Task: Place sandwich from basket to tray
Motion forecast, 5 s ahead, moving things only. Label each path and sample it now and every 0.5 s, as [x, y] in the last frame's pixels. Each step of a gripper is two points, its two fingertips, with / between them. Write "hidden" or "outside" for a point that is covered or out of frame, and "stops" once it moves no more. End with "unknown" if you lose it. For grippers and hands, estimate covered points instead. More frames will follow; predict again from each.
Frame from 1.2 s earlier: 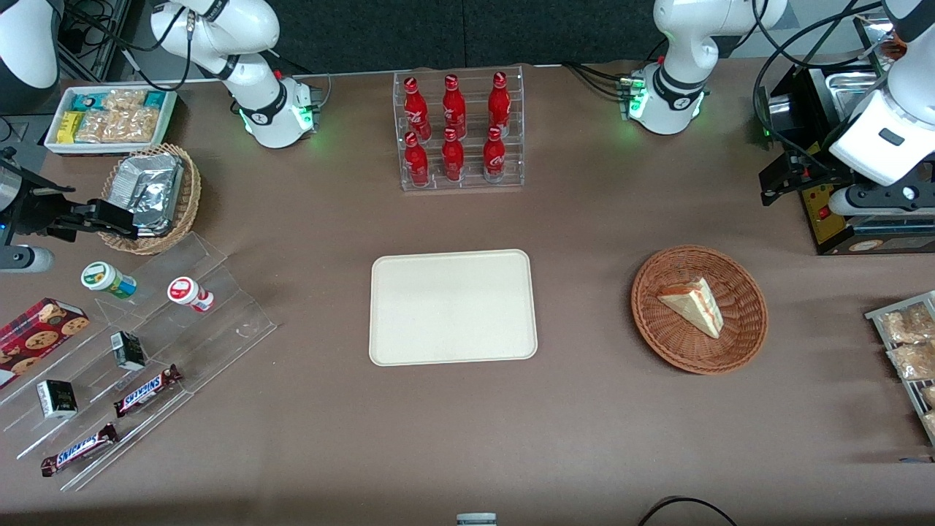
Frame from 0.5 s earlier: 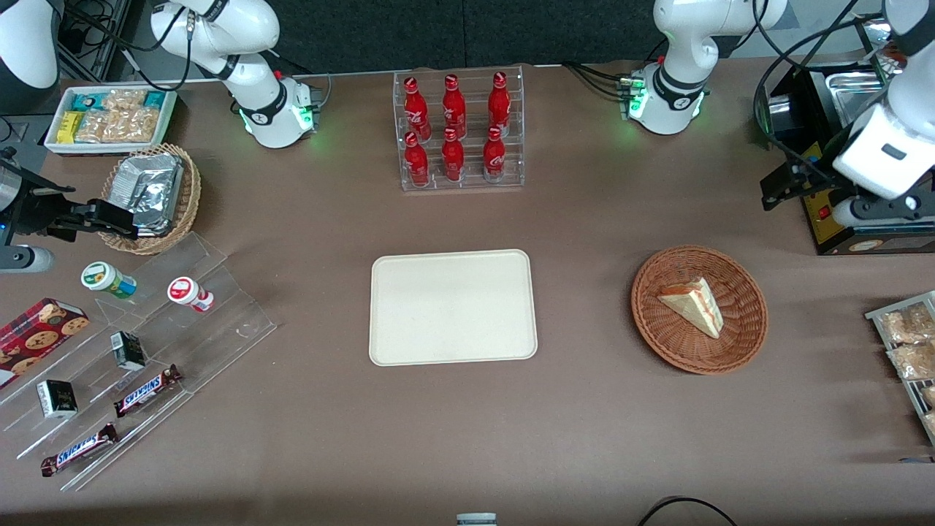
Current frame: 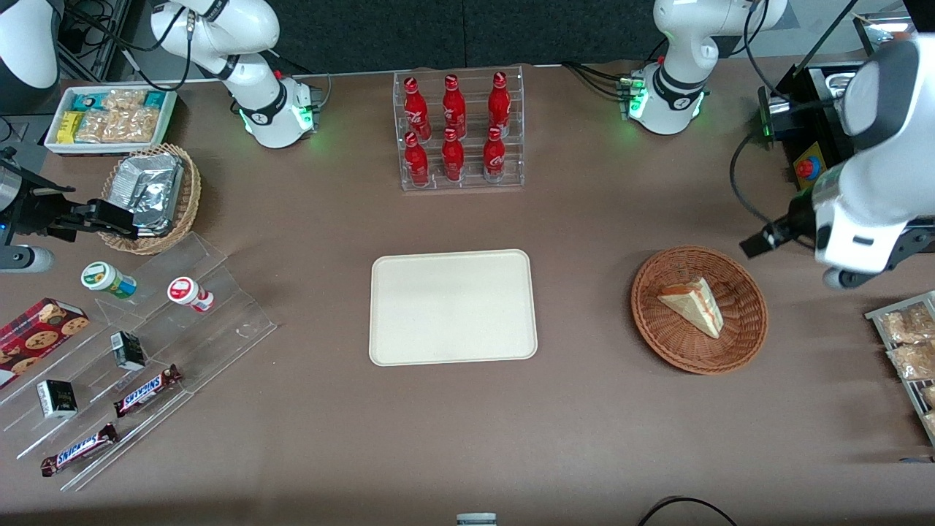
triangular sandwich: [694, 305] [694, 305] [694, 305] [694, 305] [695, 306] [679, 305] [630, 300] [581, 300] [532, 304] [483, 308] [460, 310]
gripper: [745, 249]/[790, 221] [714, 302]/[743, 269] [697, 304]/[721, 274] [691, 307]/[713, 278] [684, 311]/[704, 284] [695, 307]/[704, 295] [657, 295]/[665, 288] [544, 280]/[552, 276] [478, 274]/[486, 272] [459, 286]/[467, 286] [459, 299]/[466, 299]

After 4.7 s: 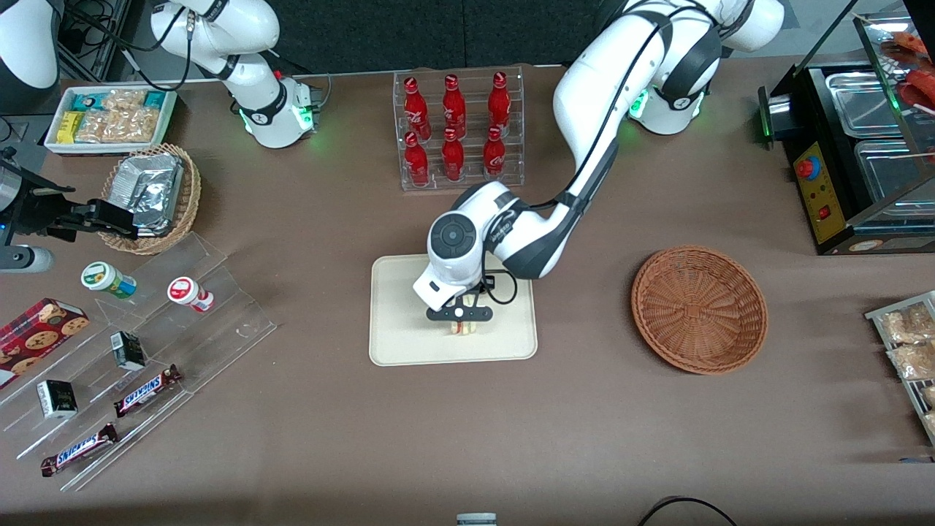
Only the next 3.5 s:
gripper: [460, 293]/[468, 293] [457, 300]/[468, 300] [451, 299]/[489, 298] [523, 298]/[567, 297] [613, 290]/[657, 292] [681, 271]/[726, 274] [727, 221]/[778, 223] [752, 197]/[810, 197]

